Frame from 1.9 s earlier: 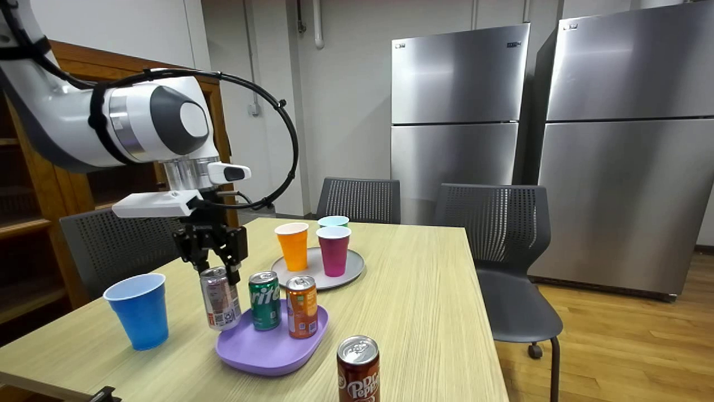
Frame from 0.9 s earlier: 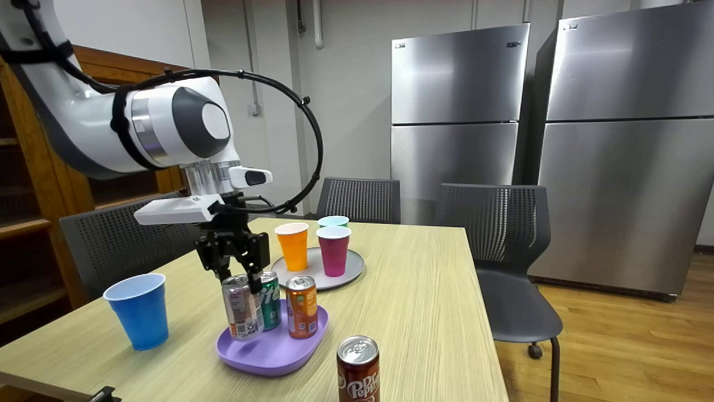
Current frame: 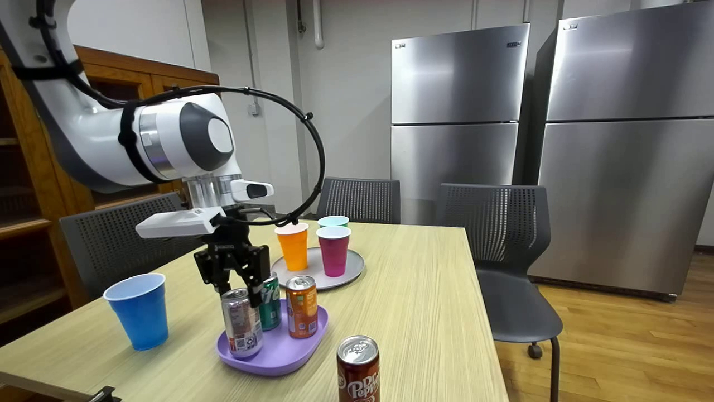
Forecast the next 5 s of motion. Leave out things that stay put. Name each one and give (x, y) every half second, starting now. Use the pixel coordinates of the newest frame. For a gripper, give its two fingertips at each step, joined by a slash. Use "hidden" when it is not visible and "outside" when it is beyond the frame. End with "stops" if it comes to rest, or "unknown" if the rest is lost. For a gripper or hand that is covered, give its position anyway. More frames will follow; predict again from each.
gripper: (256, 304)/(229, 304) (258, 303)/(231, 304) (262, 300)/(228, 300) (267, 292)/(228, 293) (271, 278)/(232, 279) (271, 258)/(233, 260) (262, 244)/(222, 249) (235, 239)/(192, 245) (230, 236)/(186, 242) (217, 247)/(172, 252) (194, 260)/(144, 267)

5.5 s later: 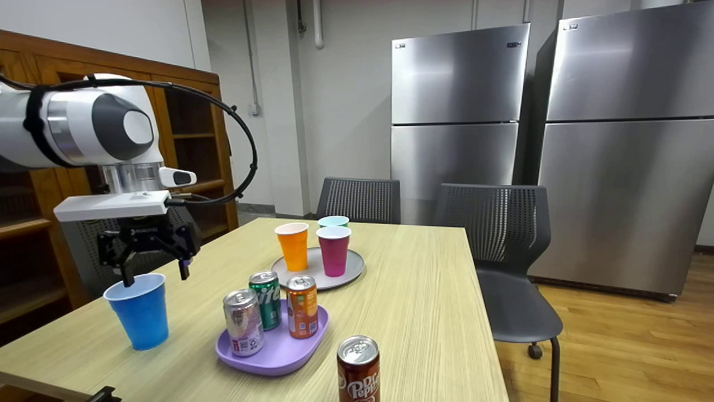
blue plastic cup: (141, 310) (141, 310) (138, 311) (126, 310) (123, 301) (145, 277) (174, 263) (199, 251) (226, 249) (253, 249) (270, 251)
gripper: (185, 277)/(132, 284) (178, 290)/(136, 297) (164, 296)/(152, 297) (148, 297)/(146, 297) (140, 288)/(138, 288) (163, 265)/(161, 266) (191, 253)/(190, 253) (214, 242)/(212, 242) (238, 244)/(237, 243) (263, 244)/(262, 244) (278, 247)/(277, 246)

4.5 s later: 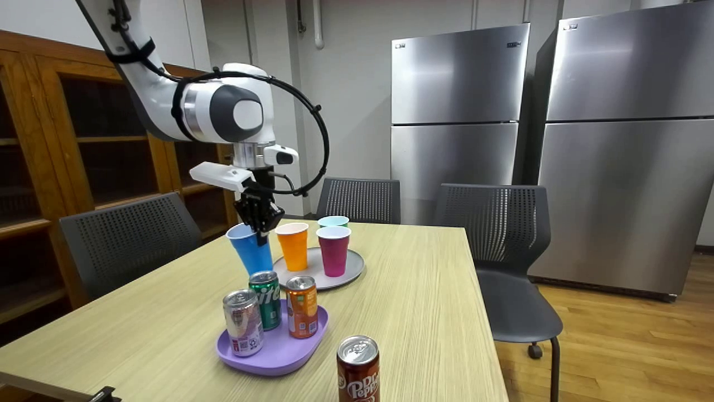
blue plastic cup: (252, 249) (269, 250) (280, 254) (289, 257) (296, 259) stops
gripper: (262, 245)/(261, 244) (278, 246)/(276, 246) (288, 251)/(287, 250) (297, 255)/(296, 254) (303, 257)/(302, 257) (303, 258)/(303, 258) (304, 258)/(303, 258) (307, 260)/(301, 255) (312, 261)/(296, 248) (313, 256)/(296, 241) (311, 251)/(294, 235)

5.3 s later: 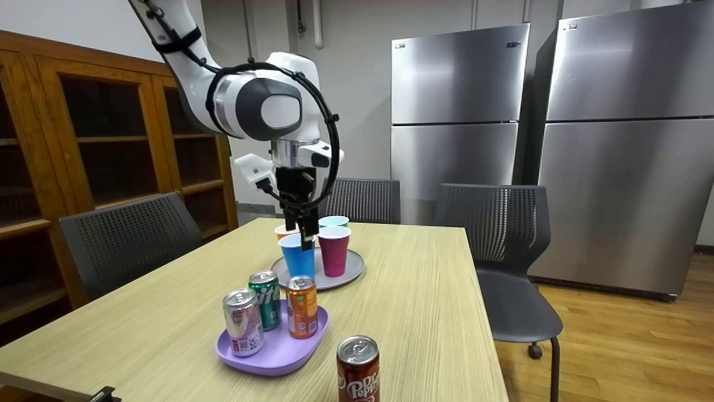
gripper: (308, 249)/(291, 231) (310, 253)/(292, 233) (326, 270)/(304, 246) (350, 286)/(326, 259) (359, 301)/(335, 270) (353, 335)/(331, 299) (350, 375)/(330, 331) (360, 384)/(340, 338) (355, 383)/(336, 339) (355, 384)/(338, 340) (358, 387)/(342, 343)

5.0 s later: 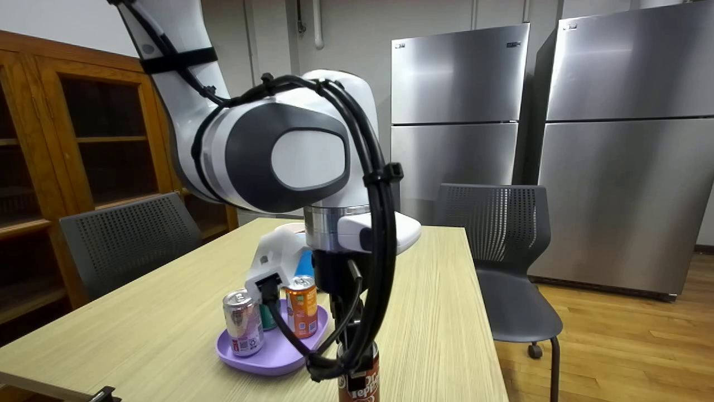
Dr Pepper can: (358, 377) (362, 378) (356, 374) (351, 357) (339, 325) (317, 320) (295, 316) (281, 314) (276, 314) (274, 317) (274, 322)
gripper: (358, 387)/(342, 343) (363, 385)/(350, 354) (357, 375)/(344, 347) (353, 354)/(338, 331) (342, 321)/(325, 303) (318, 311)/(301, 295) (299, 309)/(282, 295) (283, 307)/(265, 294) (280, 306)/(261, 294) (278, 309)/(260, 297) (278, 314)/(260, 301)

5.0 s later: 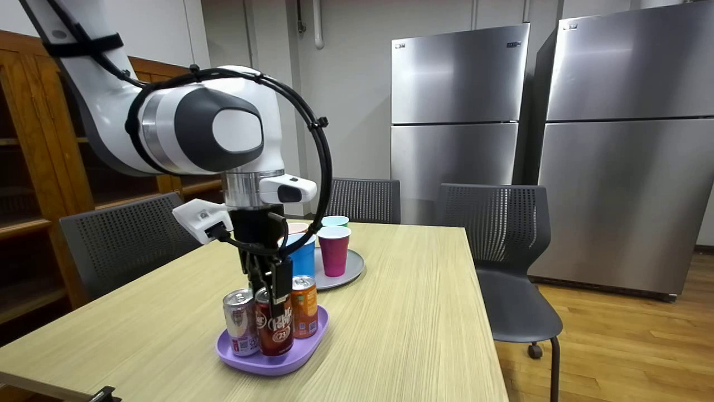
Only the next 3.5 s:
gripper: (278, 314)/(260, 301) (281, 316)/(264, 302) (284, 320)/(267, 306) (286, 322)/(266, 306) (292, 320)/(267, 299) (299, 302)/(274, 282) (304, 266)/(276, 250) (304, 269)/(276, 253)

